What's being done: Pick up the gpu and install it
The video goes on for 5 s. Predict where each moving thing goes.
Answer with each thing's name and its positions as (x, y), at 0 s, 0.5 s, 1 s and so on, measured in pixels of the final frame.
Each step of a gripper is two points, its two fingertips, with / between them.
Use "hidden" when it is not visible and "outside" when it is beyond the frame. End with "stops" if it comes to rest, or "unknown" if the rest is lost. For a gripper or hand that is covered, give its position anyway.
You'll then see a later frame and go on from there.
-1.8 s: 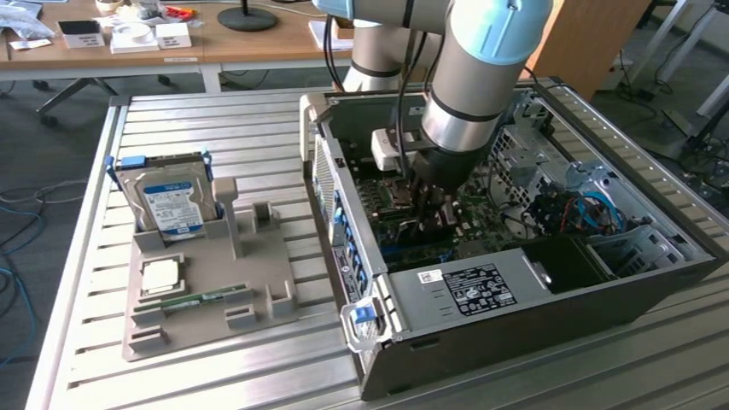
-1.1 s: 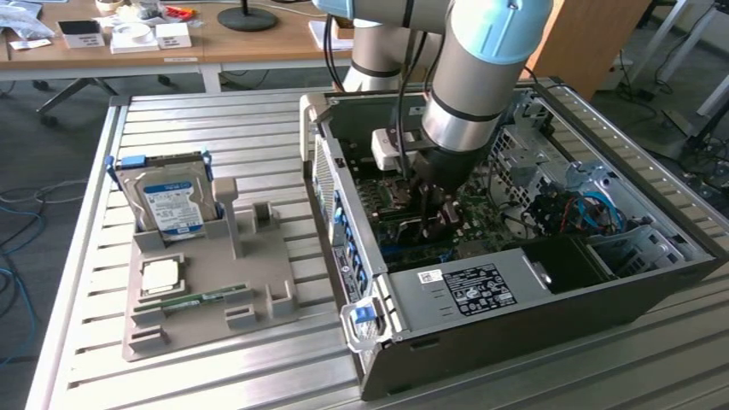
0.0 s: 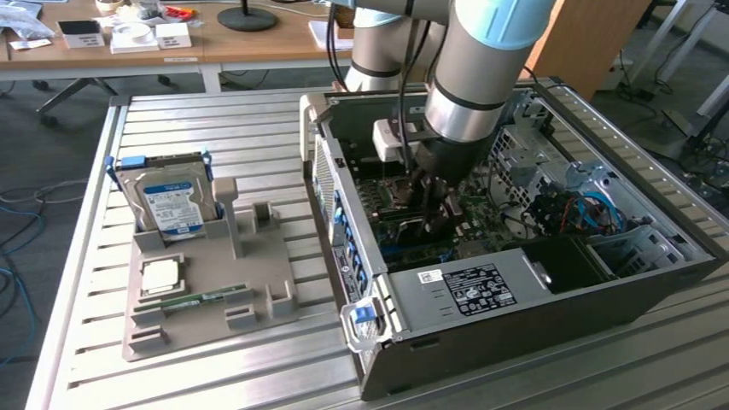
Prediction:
gripper: (413, 207)/(423, 234) (415, 201)/(425, 228) (417, 193)/(428, 221) (419, 187)/(430, 214) (419, 184)/(431, 212) (420, 183)/(431, 211) (420, 181)/(432, 208) stops

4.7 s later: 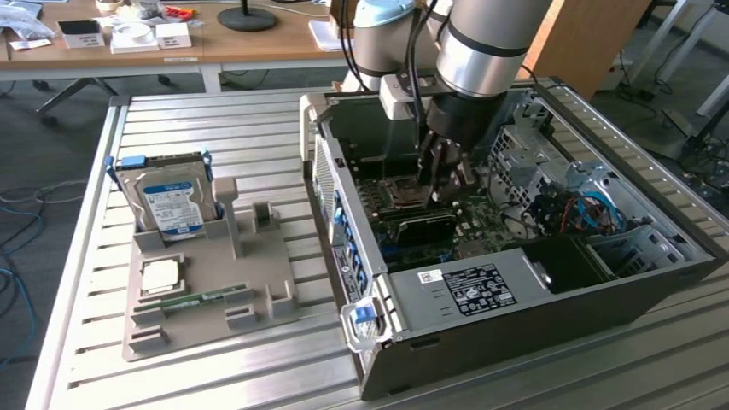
gripper: (421, 183)/(431, 206) (423, 188)/(429, 202) (425, 195)/(426, 196) (425, 195)/(426, 195) (425, 198)/(425, 198) (423, 201)/(424, 201) (422, 200)/(423, 201) (421, 204)/(421, 205) (421, 205)/(421, 206) (420, 207)/(420, 207) (418, 211)/(418, 211)

